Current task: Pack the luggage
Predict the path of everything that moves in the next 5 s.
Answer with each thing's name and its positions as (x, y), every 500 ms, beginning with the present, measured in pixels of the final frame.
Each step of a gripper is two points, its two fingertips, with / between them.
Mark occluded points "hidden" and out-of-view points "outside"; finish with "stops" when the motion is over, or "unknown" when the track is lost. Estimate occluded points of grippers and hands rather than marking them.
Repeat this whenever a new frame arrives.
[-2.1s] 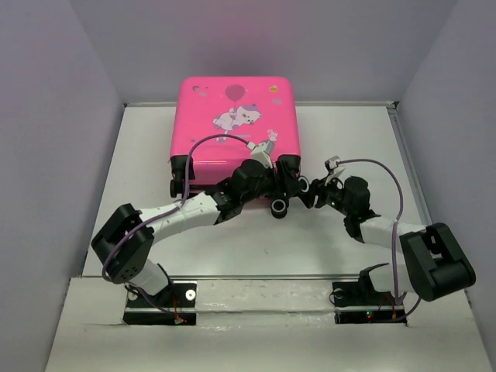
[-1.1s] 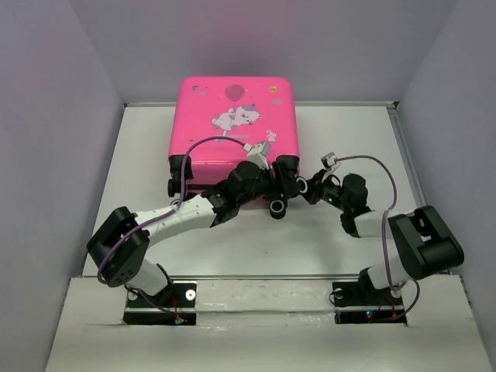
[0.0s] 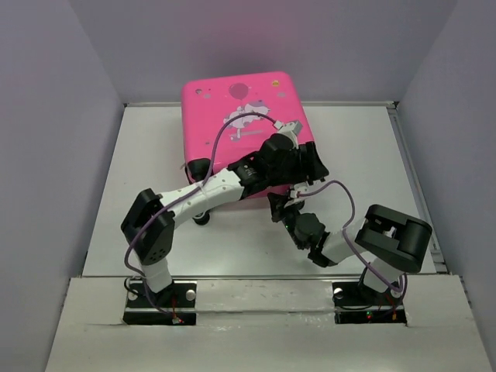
pink hard-shell suitcase: (247, 139) (247, 139) (248, 139) (249, 139) (258, 134) (272, 128) (278, 123) (276, 127) stops
robot's left gripper: (307, 173)/(329, 172) (186, 174)/(209, 171) (190, 205)/(217, 201) (198, 198)/(216, 195) (211, 196)/(224, 194) (261, 191)/(271, 190) (271, 177)/(280, 175) (263, 180)/(264, 179) (230, 201)/(238, 198) (225, 213)/(239, 210) (229, 201)/(242, 200)
robot's right gripper: (268, 193)/(268, 193) (265, 195)/(265, 195) (265, 195)/(265, 195) (265, 196)/(265, 196) (263, 195)/(263, 195) (245, 200)/(245, 200) (242, 184)/(242, 184) (244, 223)/(260, 216) (251, 211)/(274, 200) (250, 194)/(275, 182) (251, 182)/(264, 175)

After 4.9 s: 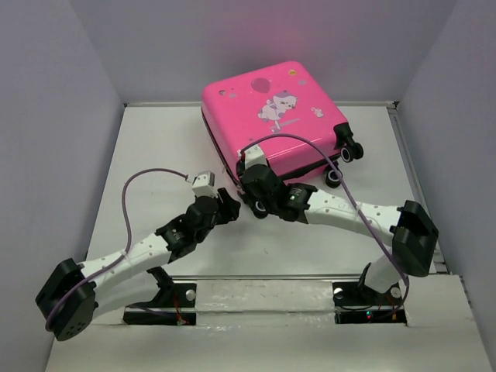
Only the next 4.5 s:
pink hard-shell suitcase: (274, 129) (276, 128) (278, 127) (280, 135) (280, 136) (280, 136) (279, 136) (277, 139) (272, 143) (267, 146)
robot's left gripper: (226, 204)/(239, 202) (242, 188)/(252, 188) (247, 189)/(247, 189) (213, 169)/(213, 169) (237, 211)/(246, 213) (253, 199)/(261, 202) (256, 201)/(256, 201) (237, 186)/(237, 186) (183, 169)/(204, 163) (176, 167)/(198, 166)
robot's right gripper: (251, 181)/(263, 175) (254, 183)/(267, 176) (259, 184)/(272, 177) (269, 198)/(282, 190) (270, 198)/(283, 190) (269, 198)/(282, 190) (267, 198)/(279, 190) (264, 198)/(276, 190) (239, 215)/(259, 198) (260, 197)/(285, 175)

